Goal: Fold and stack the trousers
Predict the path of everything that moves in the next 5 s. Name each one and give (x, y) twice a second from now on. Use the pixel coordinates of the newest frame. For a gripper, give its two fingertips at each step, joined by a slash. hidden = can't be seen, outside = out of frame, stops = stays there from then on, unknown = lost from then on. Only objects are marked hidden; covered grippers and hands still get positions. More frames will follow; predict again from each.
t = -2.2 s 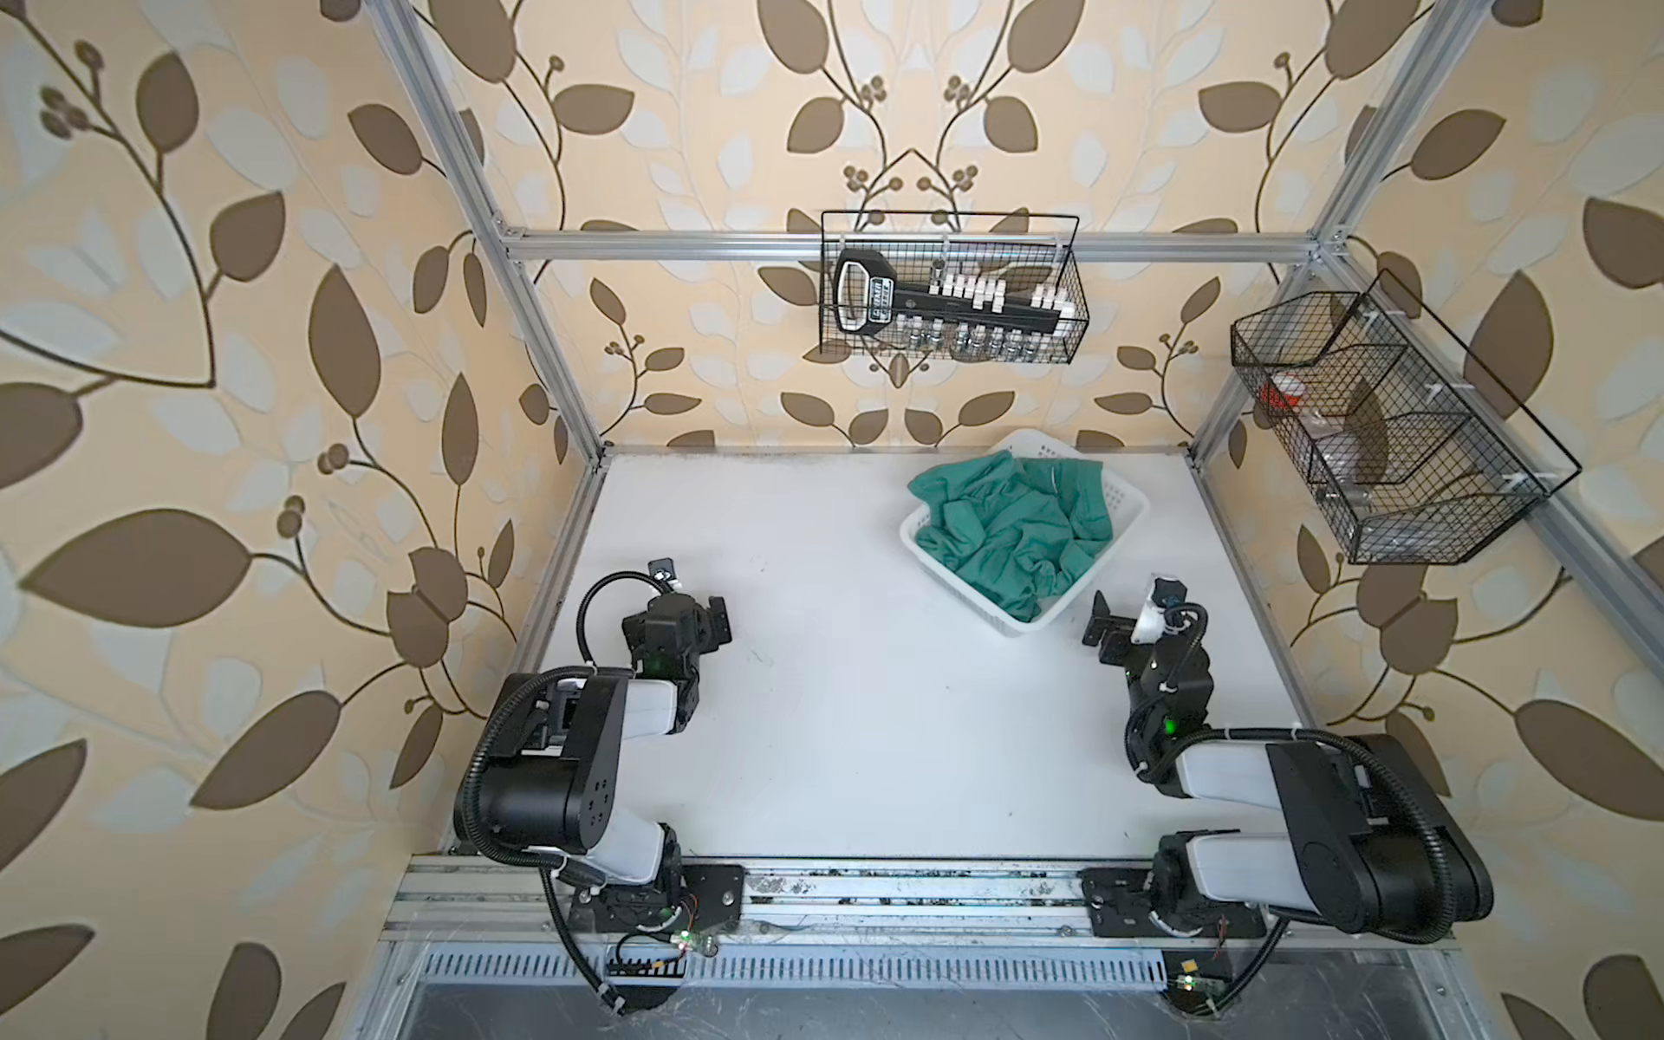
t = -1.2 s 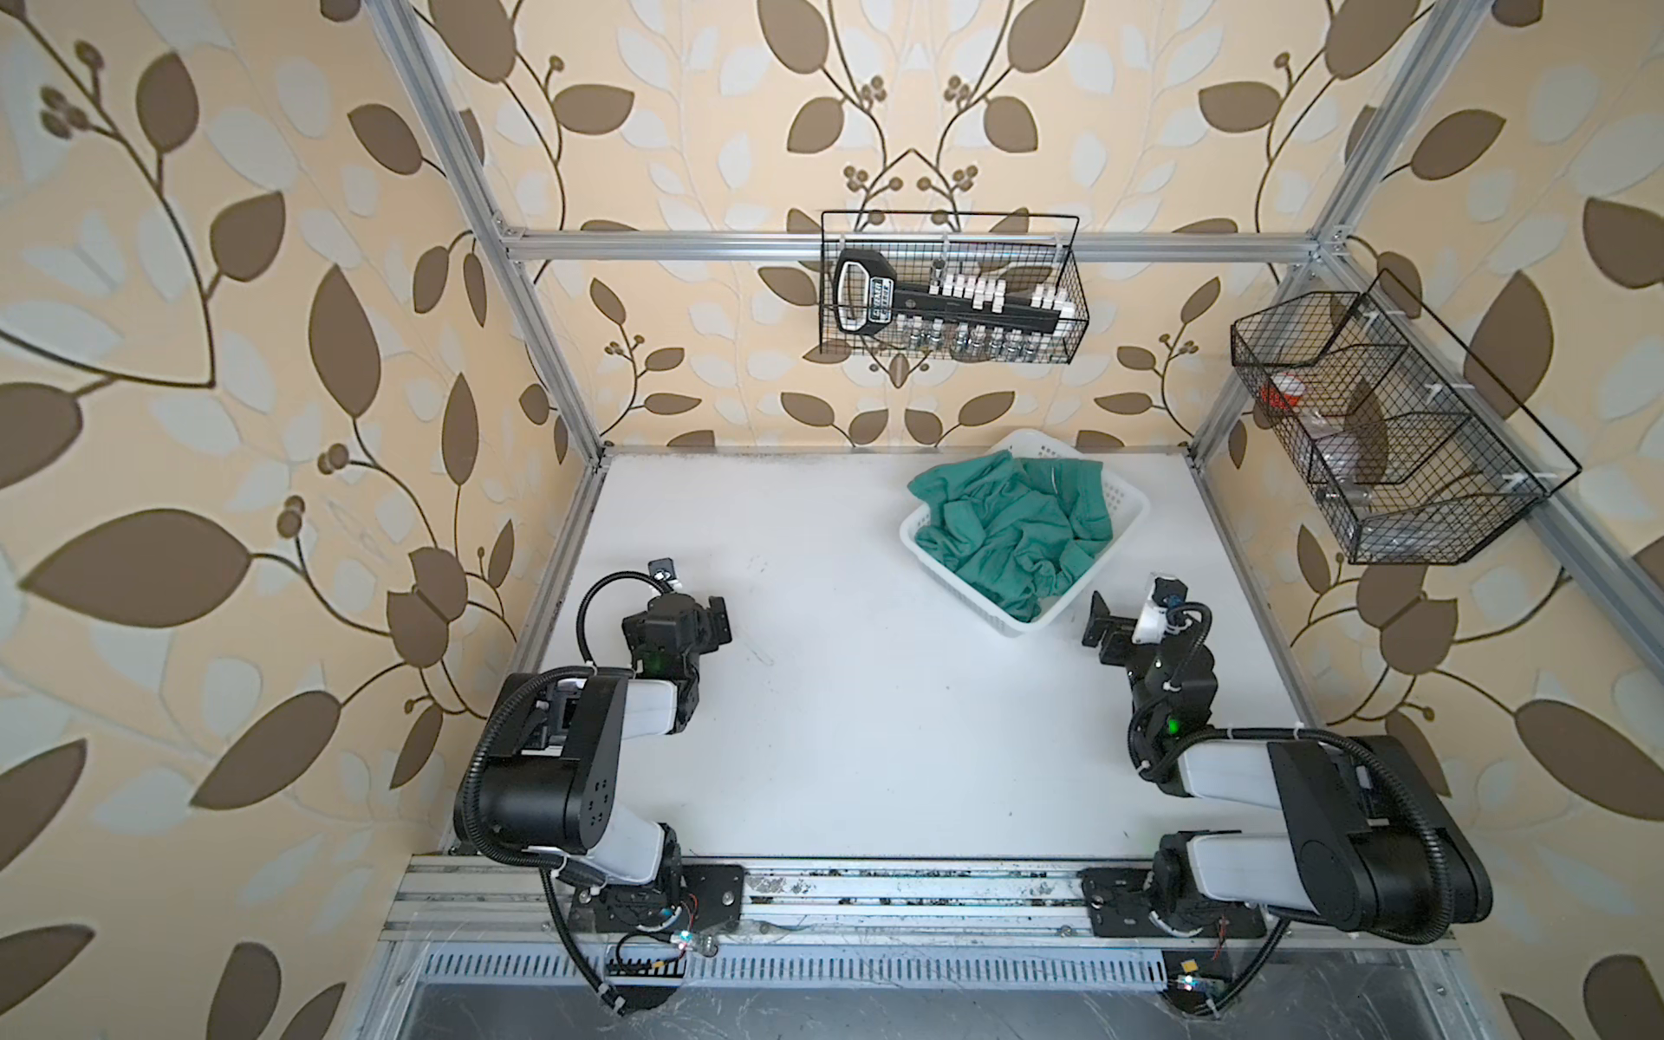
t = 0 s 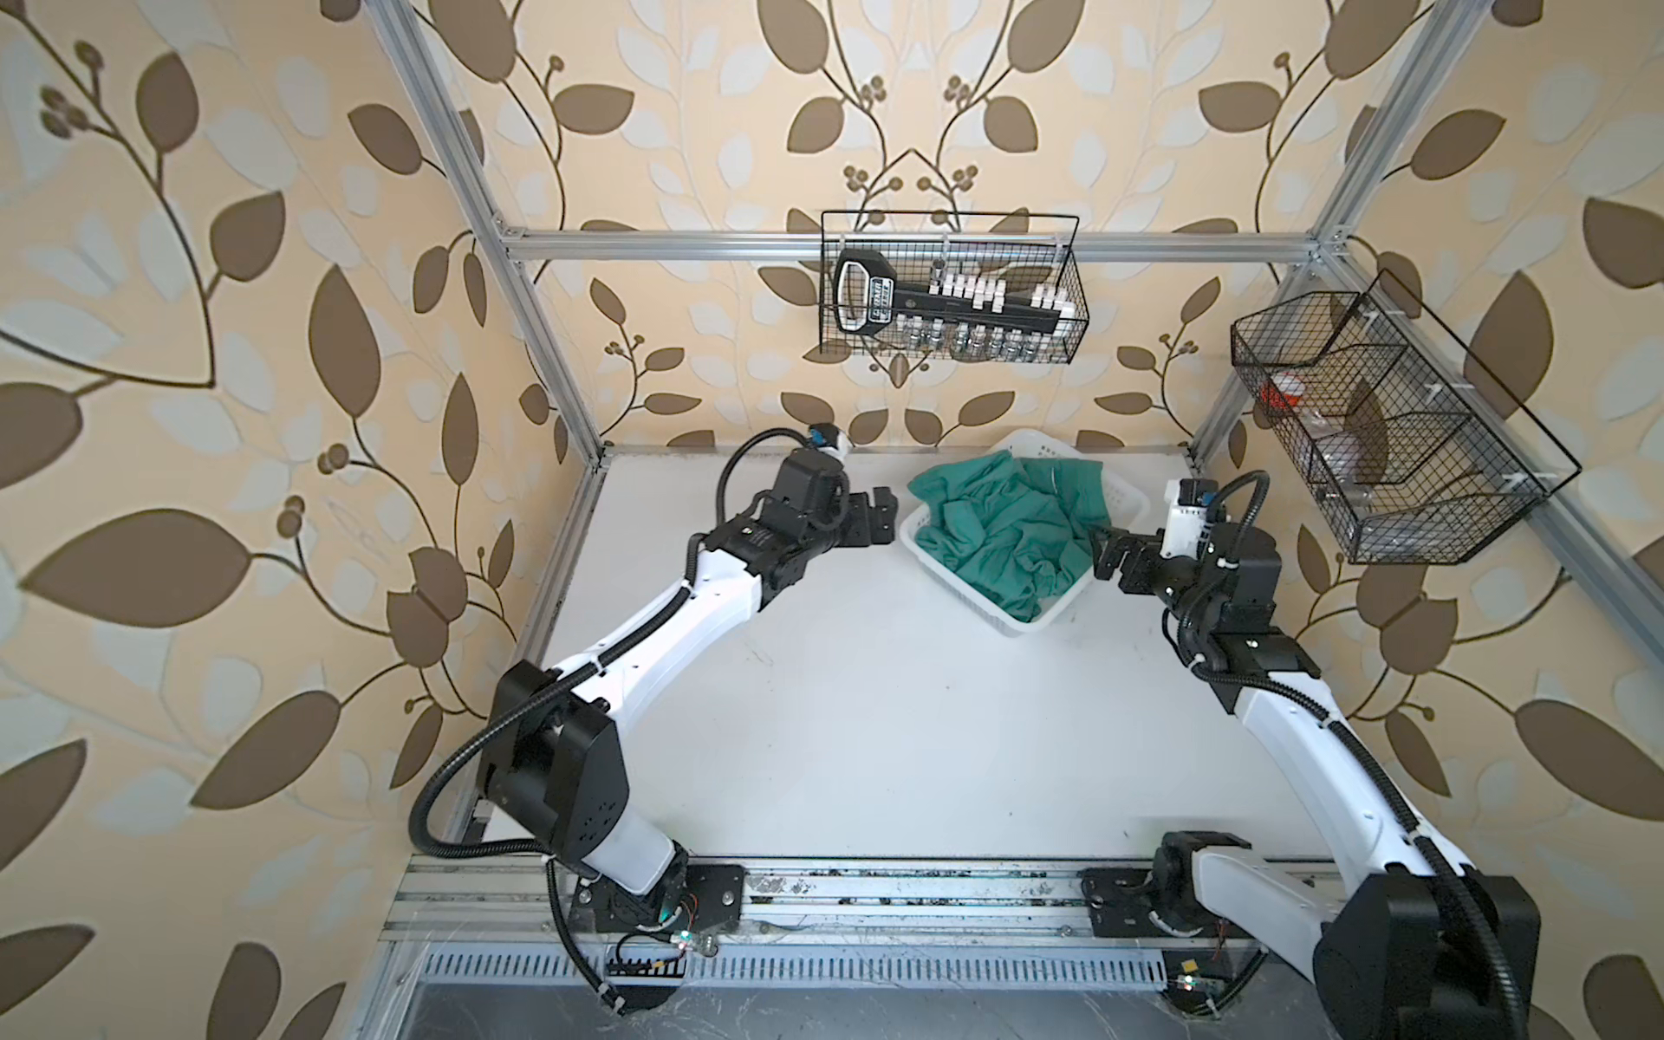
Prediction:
green trousers: (1014, 528) (1014, 528) (1014, 528) (1019, 529) (1022, 530) (962, 528) (879, 528) (799, 602) (788, 652) (850, 664) (871, 671)
white plastic basket: (1024, 530) (1024, 530) (1024, 530) (1026, 531) (1030, 533) (1034, 542) (1037, 543) (1088, 516) (1114, 489) (1100, 471) (1096, 469)
robot's left gripper: (833, 507)/(895, 504) (942, 520)/(1003, 528) (960, 533)/(1017, 544) (983, 533)/(1012, 540) (997, 525)/(1000, 526) (960, 467)/(965, 469) (800, 454)/(806, 455) (721, 537)/(727, 536) (883, 621)/(888, 620) (957, 660)/(964, 660) (885, 620)/(948, 643)
robot's right gripper: (1092, 528)/(1154, 533) (1082, 550)/(1136, 565) (1082, 557)/(1134, 574) (1081, 562)/(1125, 580) (1090, 561)/(1118, 577) (1078, 569)/(1091, 579) (1088, 565)/(1092, 569) (1135, 565)/(1138, 570) (1139, 532)/(1140, 542) (1113, 493)/(1115, 528) (1084, 501)/(1111, 542)

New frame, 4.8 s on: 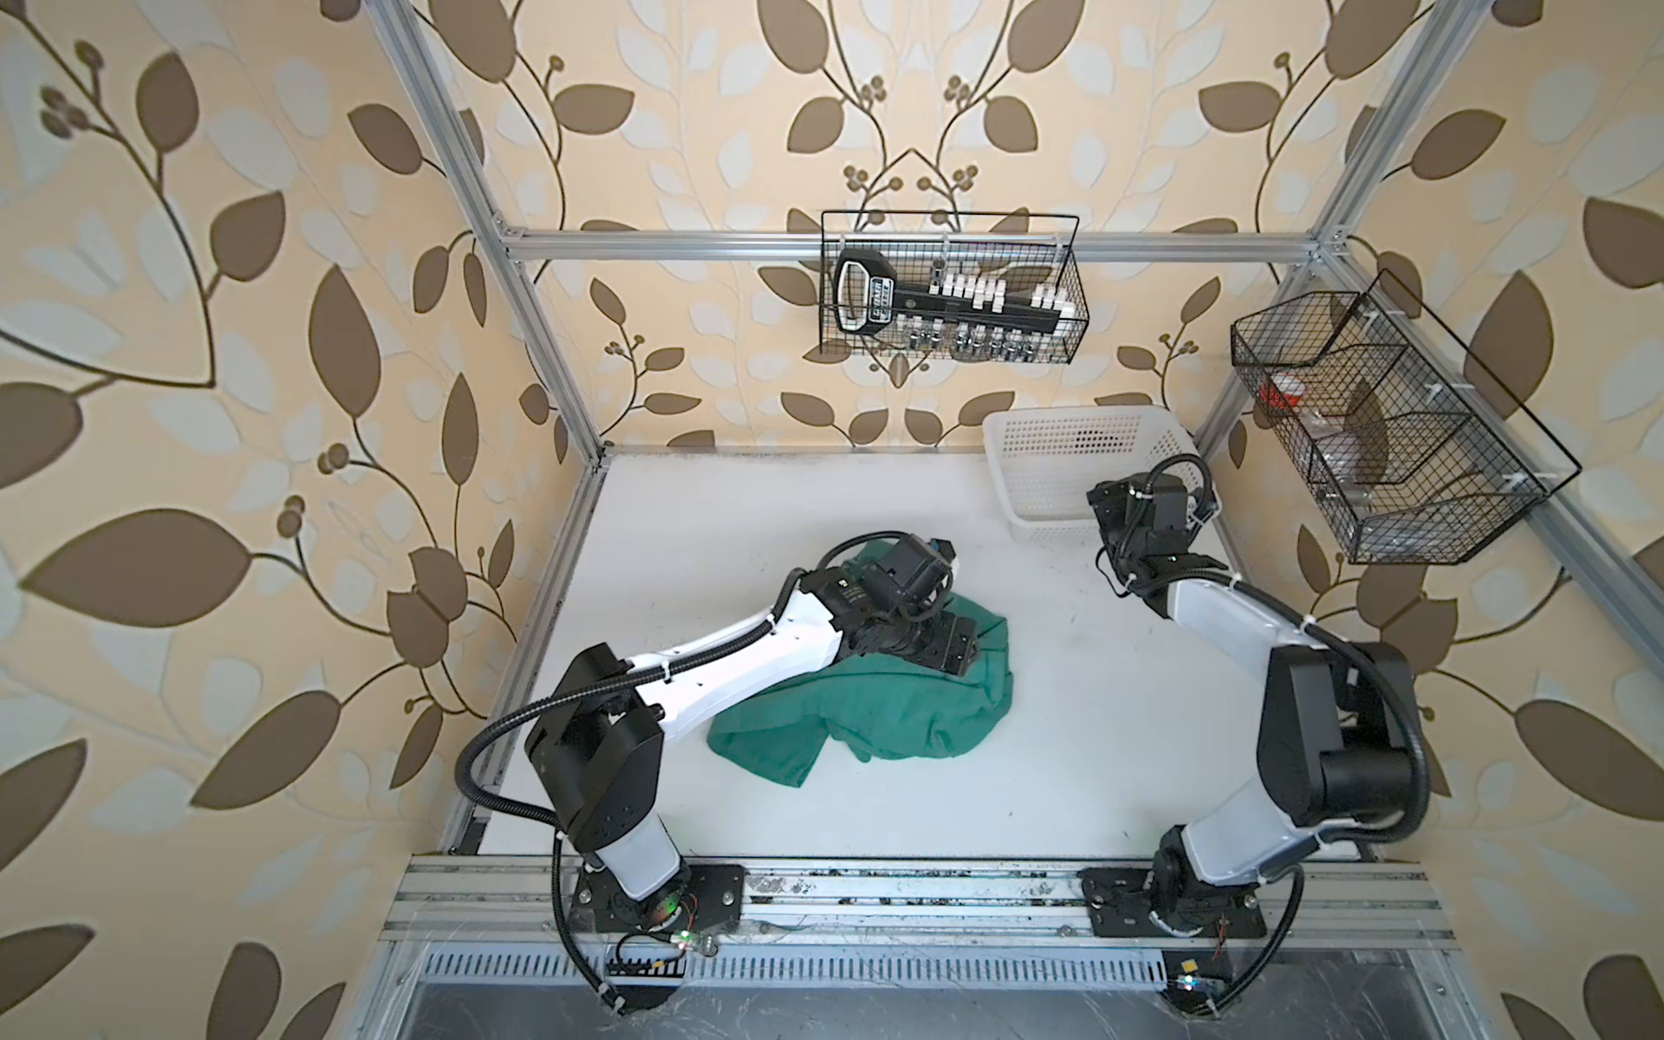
green trousers: (871, 671) (871, 671) (871, 671) (878, 671) (901, 651) (934, 571) (902, 619) (878, 655) (876, 656) (880, 647) (893, 607)
robot's left gripper: (924, 638)/(976, 653) (756, 641)/(824, 649) (731, 702)/(795, 698) (774, 706)/(800, 703) (798, 662)/(800, 662) (769, 484)/(771, 484) (656, 613)/(658, 613) (648, 617)/(650, 616) (675, 626)/(677, 626) (684, 628)/(685, 627) (658, 582)/(659, 581)
robot's right gripper: (1102, 485)/(1117, 531) (1000, 582)/(1047, 589) (947, 632)/(990, 619) (954, 636)/(963, 634) (982, 607)/(983, 607) (1028, 528)/(1031, 527) (936, 644)/(965, 633) (951, 625)/(992, 613) (891, 599)/(934, 580) (909, 591)/(911, 590) (1000, 474)/(1002, 474)

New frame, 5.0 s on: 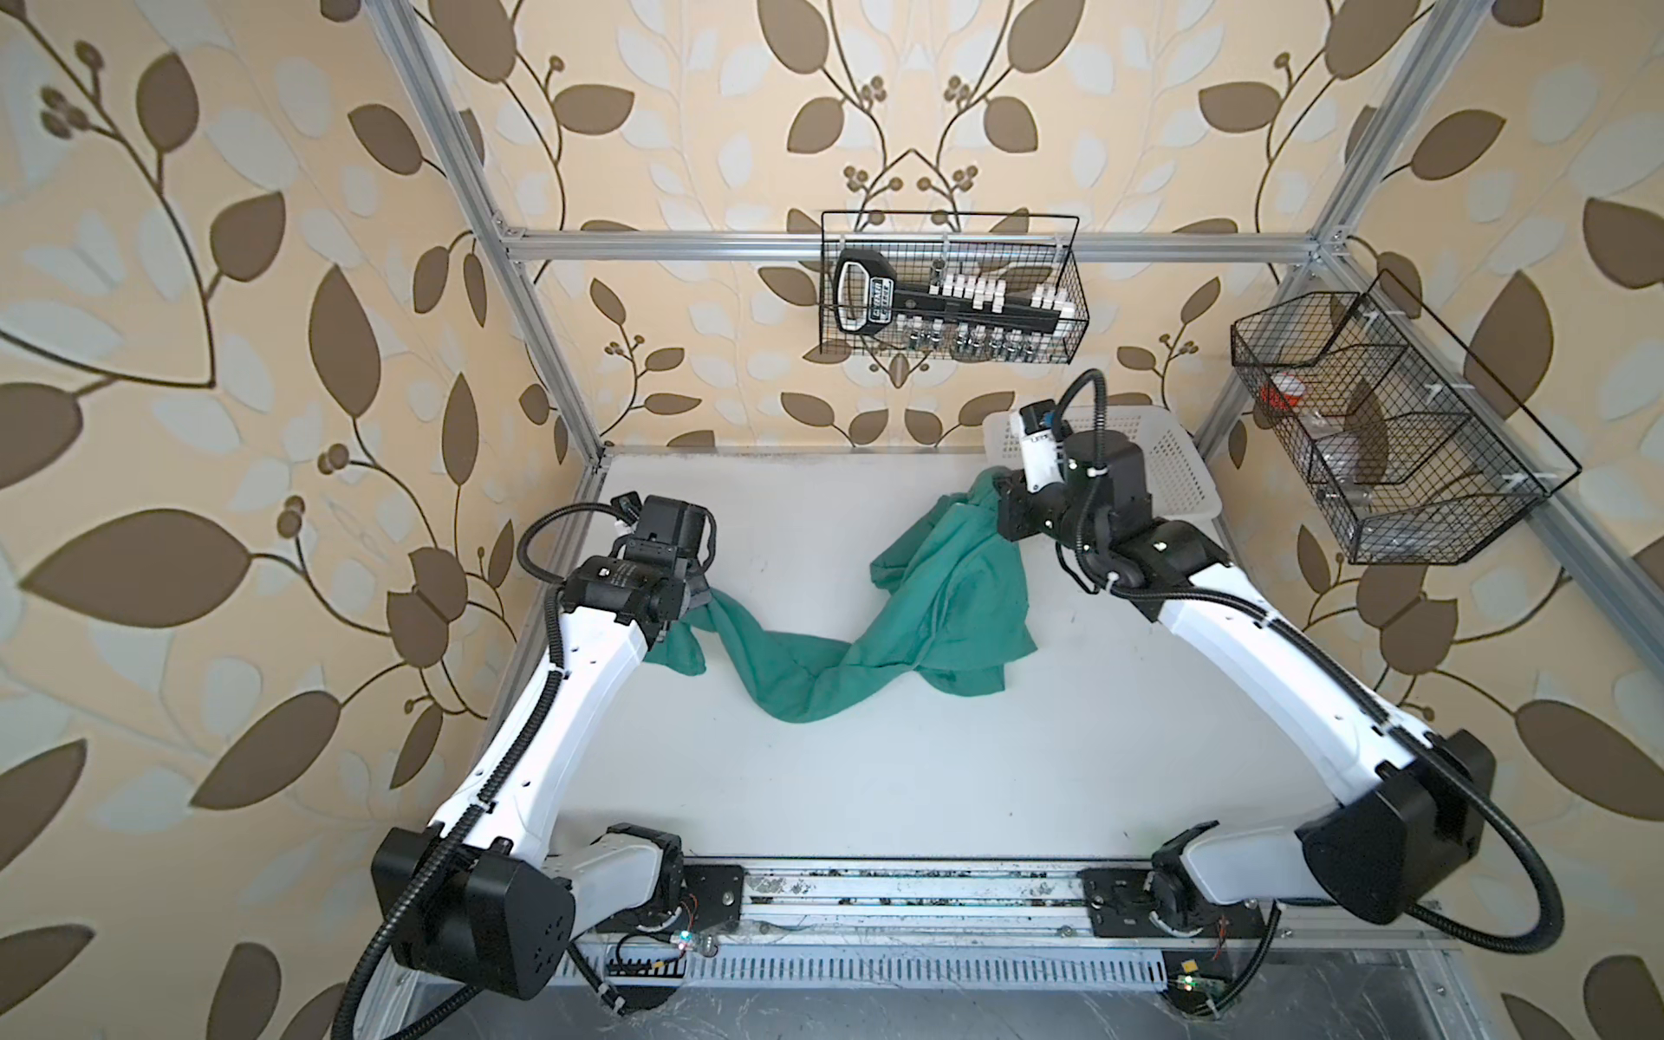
green trousers: (892, 611) (911, 585) (927, 663) (946, 686) (946, 686) (946, 686) (946, 686) (946, 684) (912, 670) (916, 672) (941, 677)
robot's left gripper: (661, 588)/(663, 588) (600, 543)/(601, 542) (656, 652)/(658, 651) (660, 673)/(706, 648) (769, 605)/(820, 588) (847, 563)/(890, 550) (871, 560)/(908, 553) (889, 556)/(891, 556) (773, 479)/(776, 479) (753, 543)/(755, 543) (794, 562)/(834, 566)
robot's right gripper: (994, 479)/(995, 479) (1130, 488)/(1132, 488) (1134, 695)/(1136, 696) (1161, 660)/(1210, 701) (1073, 613)/(1123, 633) (1058, 619)/(1110, 632) (1059, 634)/(1092, 636) (1073, 626)/(1075, 626) (1023, 600)/(1025, 599) (1084, 589)/(1087, 589) (1178, 639)/(1181, 640)

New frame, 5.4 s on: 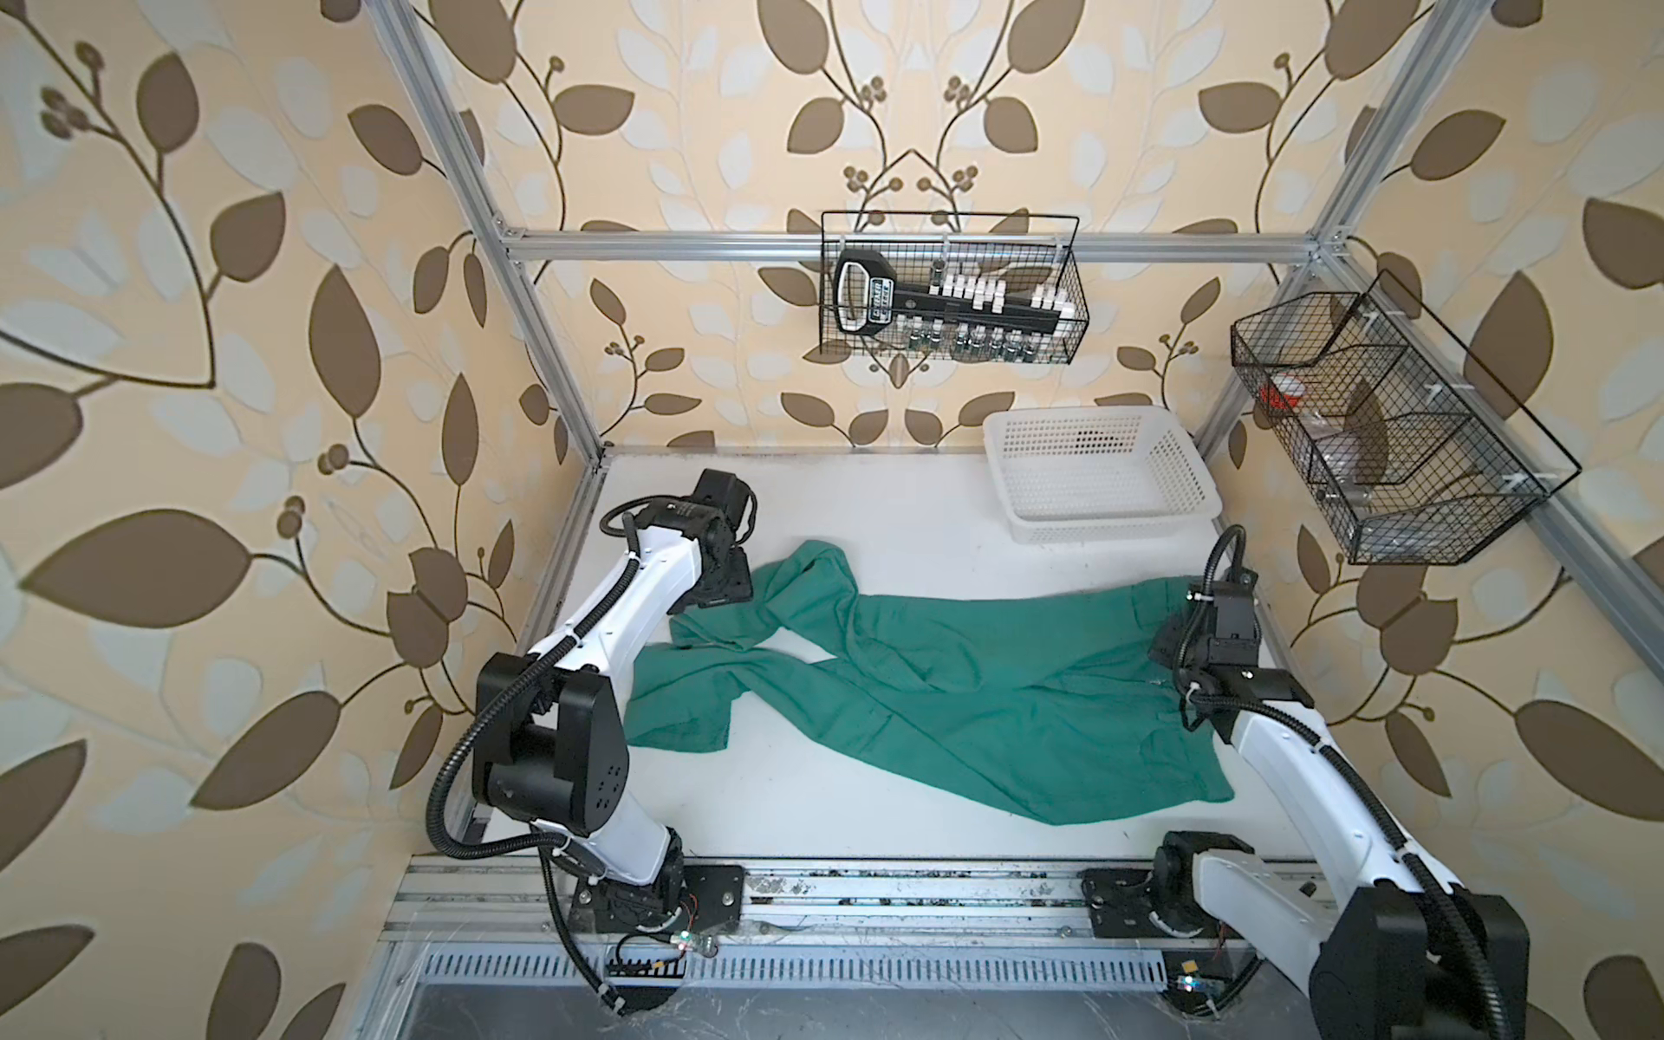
green trousers: (962, 681) (967, 681) (970, 681) (965, 678) (956, 671) (956, 656) stops
robot's left gripper: (690, 599)/(735, 592) (697, 643)/(734, 623) (723, 632)/(724, 631) (646, 573)/(646, 572) (570, 549)/(571, 548) (593, 526)/(593, 526) (619, 561)/(620, 561) (628, 559)/(629, 559) (599, 565)/(632, 548) (641, 617)/(680, 592) (685, 722)/(720, 689)
robot's right gripper: (1189, 636)/(1191, 637) (1184, 627)/(1187, 628) (1178, 623)/(1180, 625) (1191, 621)/(1193, 622) (1218, 620)/(1221, 622) (1235, 592)/(1237, 593) (1217, 606)/(1219, 607) (1227, 595)/(1229, 596) (1192, 565)/(1233, 588) (1118, 563)/(1177, 590) (1048, 651)/(1109, 678)

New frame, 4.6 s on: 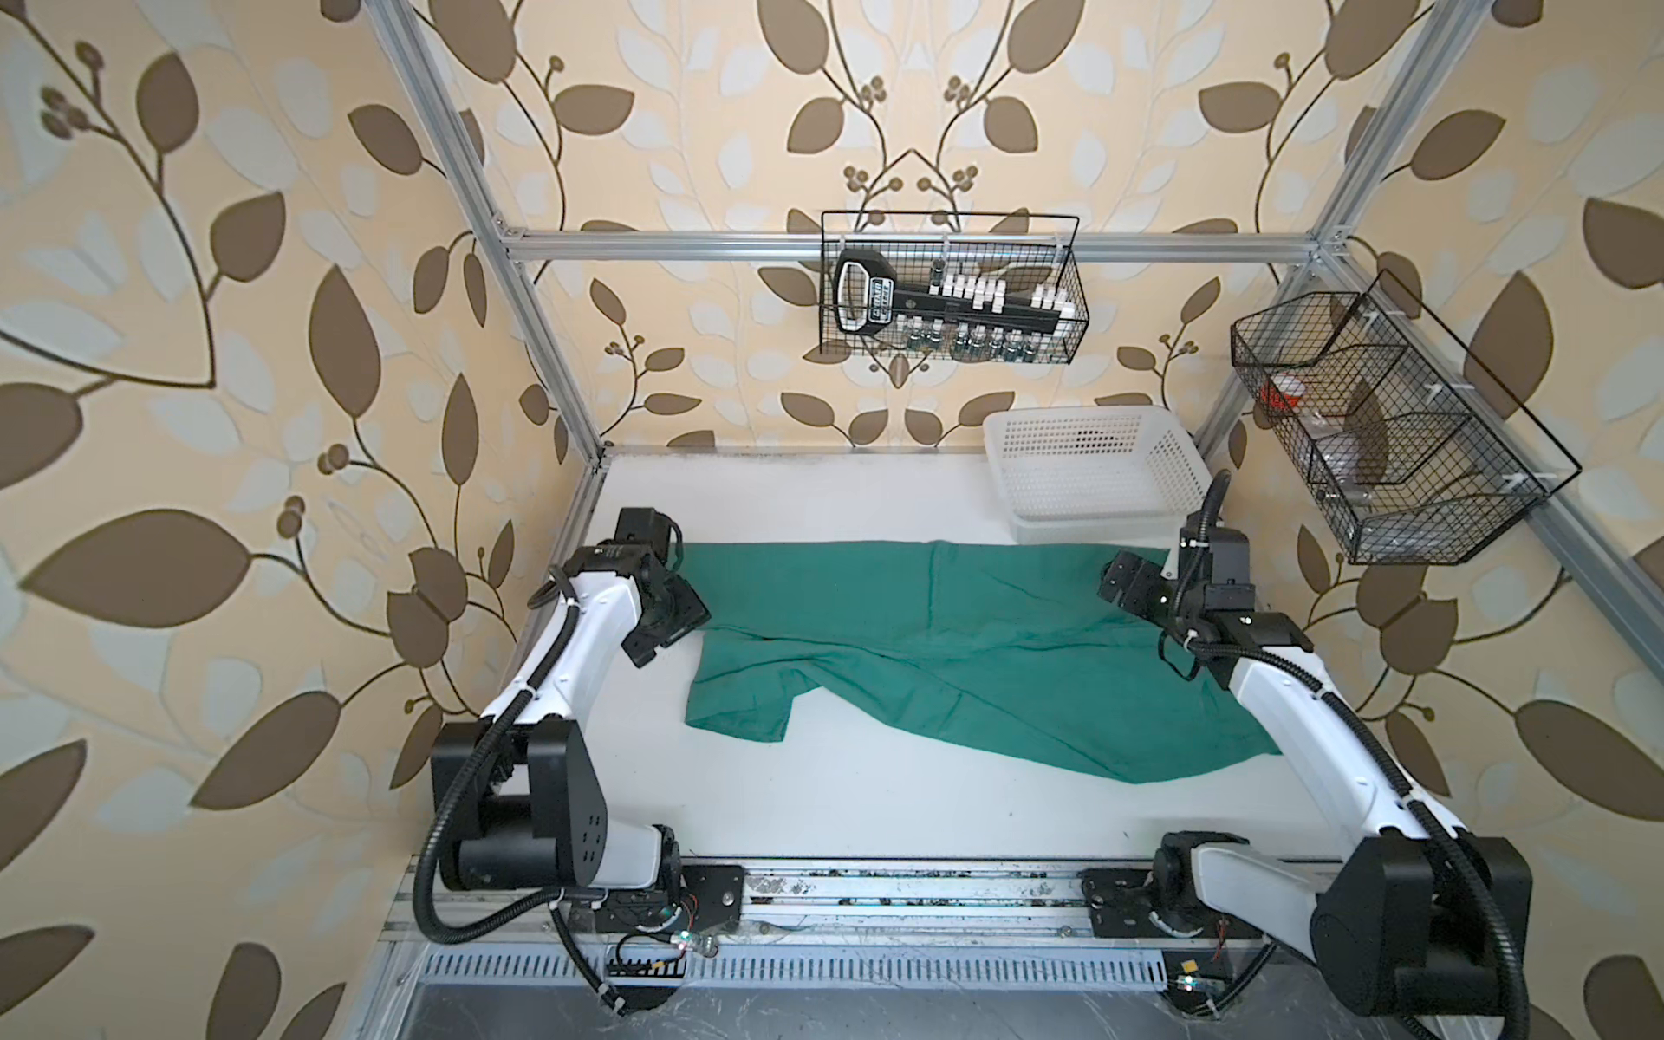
robot's left gripper: (654, 648)/(693, 621) (688, 725)/(723, 692) (709, 713)/(727, 695) (725, 660)/(725, 660) (834, 601)/(835, 601) (917, 657)/(932, 660) (851, 637)/(890, 641) (776, 678)/(808, 658) (809, 675)/(829, 650) (823, 658)/(826, 654) (810, 632)/(810, 631)
robot's right gripper: (1105, 569)/(1165, 598) (1036, 669)/(1097, 696) (1027, 728)/(1089, 761) (1039, 738)/(1096, 768) (1048, 737)/(1101, 768) (1057, 735)/(1110, 768) (1060, 724)/(1114, 757) (1034, 693)/(1092, 715) (1016, 687)/(1069, 702) stops

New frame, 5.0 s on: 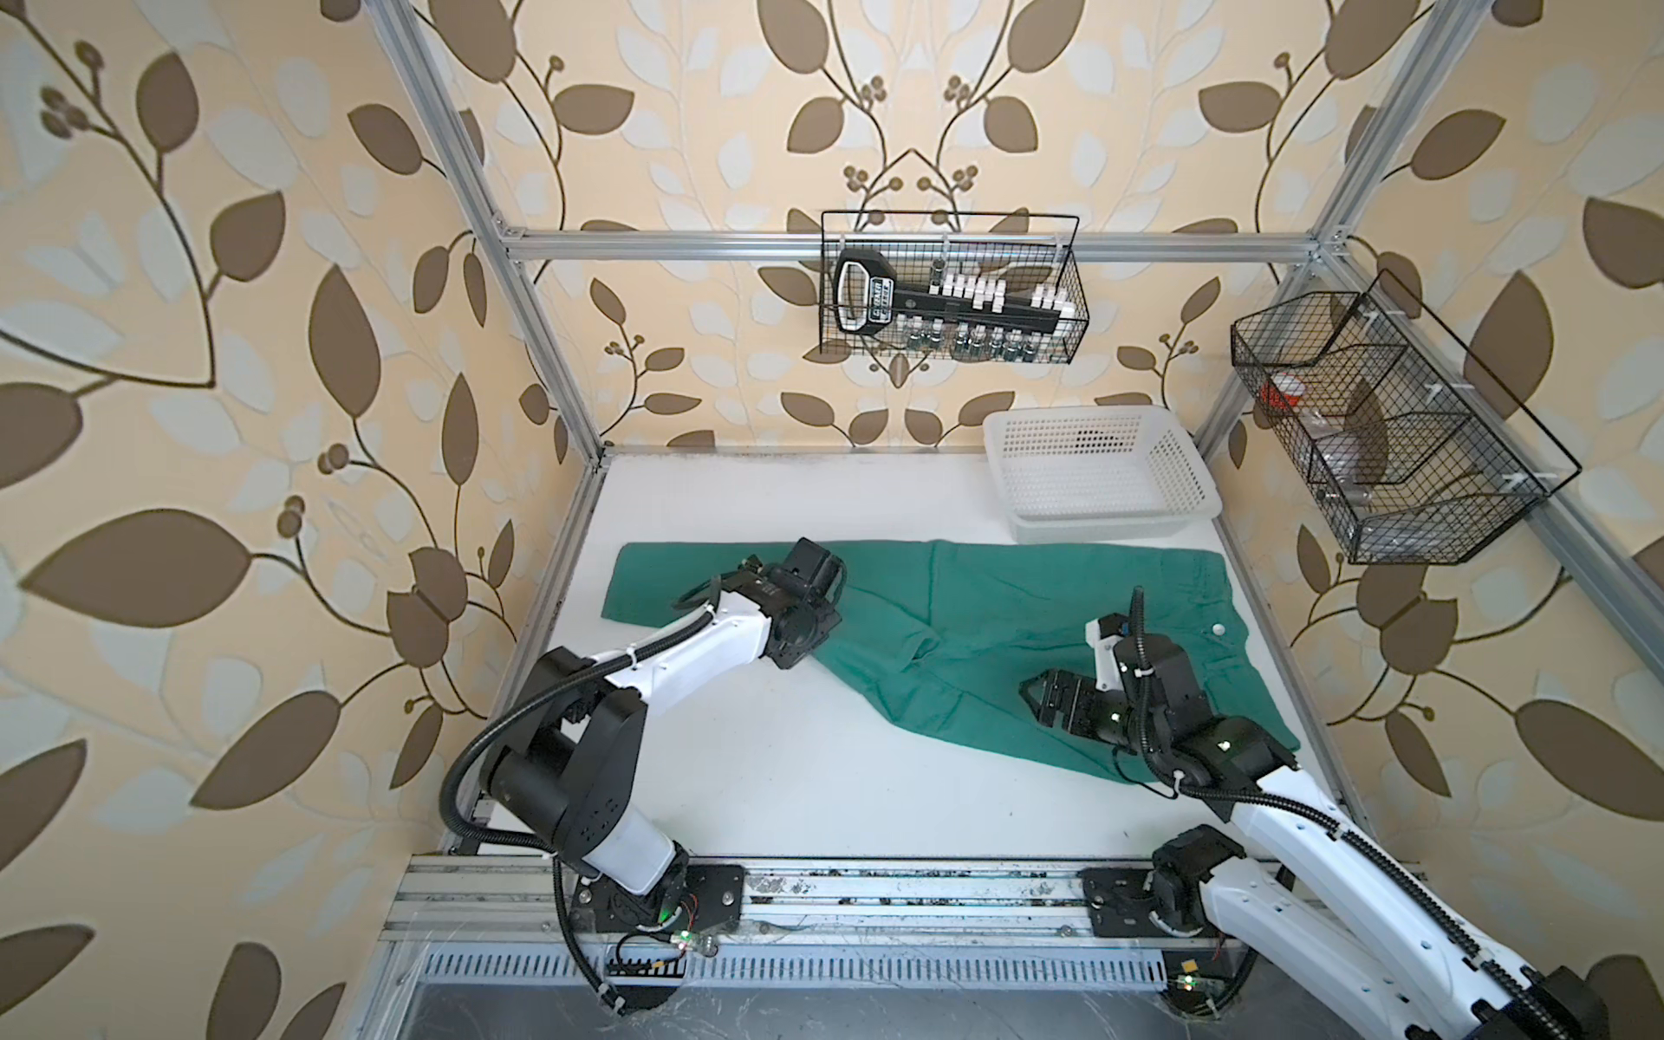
green trousers: (978, 637) (959, 645) (948, 654) (943, 658) stops
robot's left gripper: (810, 632)/(810, 631) (636, 629)/(637, 629) (544, 653)/(545, 653) (549, 688)/(556, 683) (564, 681)/(605, 647) (688, 686)/(724, 660) (726, 679)/(763, 657) (696, 686)/(738, 663) (647, 687)/(680, 656) (648, 702)/(664, 686) (655, 689)/(656, 689)
robot's right gripper: (1022, 689)/(1074, 704) (1028, 687)/(1080, 706) (1031, 699)/(1086, 718) (1037, 706)/(1092, 725) (1036, 707)/(1089, 727) (1011, 705)/(1056, 720) (1016, 721)/(1060, 739) (1031, 734)/(1075, 765) (1031, 693)/(1078, 722) (1026, 683)/(1073, 709) (1024, 680)/(1070, 707)

